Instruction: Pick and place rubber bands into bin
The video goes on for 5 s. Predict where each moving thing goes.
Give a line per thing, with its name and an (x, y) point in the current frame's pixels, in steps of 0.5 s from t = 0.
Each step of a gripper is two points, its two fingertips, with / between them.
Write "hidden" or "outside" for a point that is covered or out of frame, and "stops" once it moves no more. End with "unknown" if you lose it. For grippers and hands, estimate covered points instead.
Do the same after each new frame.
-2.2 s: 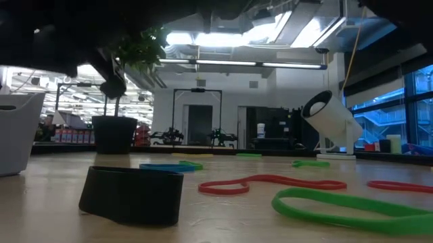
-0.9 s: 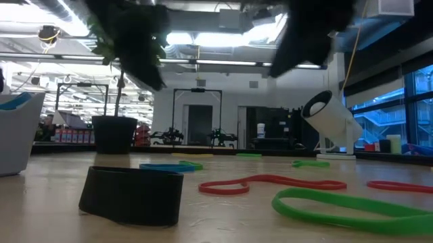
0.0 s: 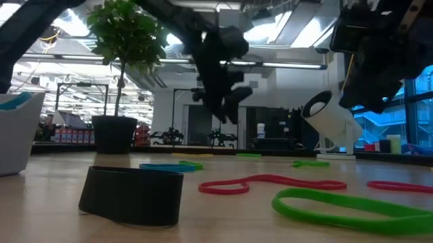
yellow rubber band: (192, 155) (192, 155) (192, 155) (191, 155) (191, 156) (191, 156) (191, 156) (191, 151) (190, 139) (167, 75) hidden
robot's left gripper: (225, 122)/(235, 123) (199, 146)/(211, 146) (194, 155)/(204, 155) (193, 155)/(193, 155) (196, 93)/(196, 93) (200, 96)/(203, 96) (187, 151)/(197, 155) (196, 166)/(196, 166) (198, 137)/(198, 137) (183, 66)/(183, 66) (85, 16)/(86, 16)
robot's right gripper: (341, 111)/(341, 111) (311, 110)/(311, 110) (305, 108)/(305, 109) (305, 102)/(305, 102) (311, 100)/(311, 101) (311, 100)/(311, 100) (310, 101)/(310, 101) (298, 100)/(299, 101) (298, 102)/(298, 102) (325, 113)/(325, 114) (328, 116)/(328, 117)

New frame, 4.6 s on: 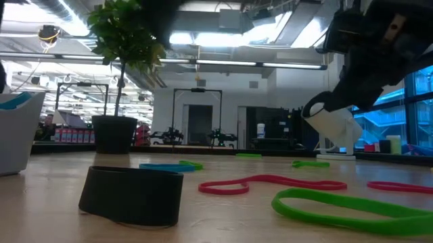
robot's left gripper: (169, 52)/(170, 52) (59, 14)/(59, 14) outside outside (160, 66)/(169, 63) (250, 94)/(256, 92) (255, 133)/(266, 129) (253, 129)/(266, 124) (227, 138)/(238, 134) (234, 138)/(242, 133) (255, 129)/(258, 127)
robot's right gripper: (326, 114)/(326, 114) (328, 116)/(328, 117) (328, 116)/(328, 116) (336, 116)/(335, 117) (335, 116)/(334, 117) (321, 121)/(321, 121) (316, 119)/(316, 119) (314, 117)/(314, 118) stops

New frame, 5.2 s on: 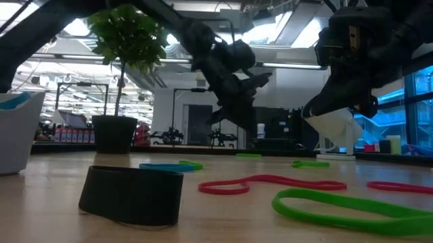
green rubber band: (191, 165) (191, 165) (191, 165) (195, 124) (198, 92) hidden hidden hidden hidden hidden hidden
robot's left gripper: (255, 132)/(255, 131) (208, 126)/(210, 126) (177, 156)/(192, 157) (179, 169)/(179, 169) (178, 54)/(178, 54) outside outside outside outside (59, 95)/(58, 95) (87, 81)/(87, 81)
robot's right gripper: (313, 117)/(313, 118) (323, 119)/(323, 119) (342, 116)/(341, 117) (368, 113)/(368, 114) (373, 111)/(372, 112) (357, 109)/(356, 110) (315, 72)/(315, 73) (292, 45)/(292, 46) (242, 48)/(242, 49) (240, 106)/(243, 107) (241, 142)/(257, 145)

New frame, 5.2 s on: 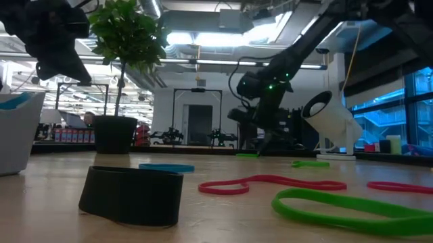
green rubber band: (248, 155) (249, 155) (253, 157) (257, 159) (255, 158) (254, 155) hidden hidden hidden (2, 83) hidden
robot's left gripper: (90, 82)/(90, 82) (92, 86)/(92, 86) (92, 87)/(92, 87) (89, 87)/(89, 87) (89, 87)/(89, 87) (79, 86)/(79, 86) (72, 59)/(72, 59) (56, 50)/(56, 50) stops
robot's right gripper: (240, 150)/(257, 156) (235, 147)/(248, 152) (244, 160)/(254, 164) (244, 155)/(253, 158) (254, 168)/(259, 168) (235, 135)/(235, 135) (124, 28)/(124, 28) (19, 45)/(19, 45) outside outside outside

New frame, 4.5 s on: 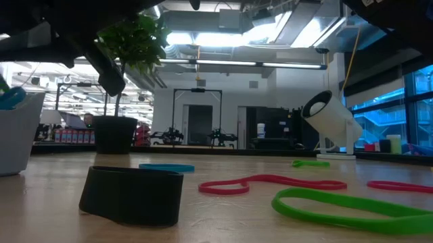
wide black band: (131, 196) (131, 196) (131, 196) (131, 196) (131, 196) (147, 185) (89, 86) hidden hidden hidden hidden
robot's left gripper: (54, 50)/(54, 50) (54, 50)/(53, 50) (64, 60)/(64, 60) (87, 60)/(87, 60) (88, 61)/(88, 61) (88, 61)/(88, 60) (88, 61)/(88, 60) (90, 61)/(89, 61) (83, 60)/(83, 60) stops
robot's right gripper: outside outside (31, 49)/(34, 51) (124, 98)/(126, 100) (116, 174)/(127, 176) outside/(141, 237) (66, 125)/(67, 125) outside outside outside outside

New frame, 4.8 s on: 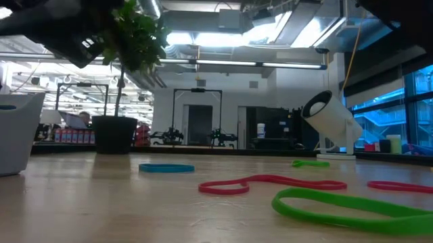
blue rubber band: (166, 167) (166, 167) (166, 167) (166, 167) (147, 110) (127, 53) hidden hidden hidden hidden hidden
long red rubber band: (272, 184) (272, 184) (272, 184) (272, 184) (272, 184) (272, 184) (272, 184) (272, 184) (272, 184) (280, 181) (294, 178)
robot's left gripper: (84, 60)/(84, 60) (103, 65)/(97, 60) (179, 107)/(175, 102) (172, 172)/(171, 175) (164, 128)/(164, 128) (57, 11)/(57, 11) outside (30, 57)/(26, 49) (211, 83)/(214, 74) (248, 174)/(253, 181) (260, 192)/(261, 192)
robot's right gripper: outside (59, 16)/(60, 18) outside outside outside outside outside outside outside outside outside

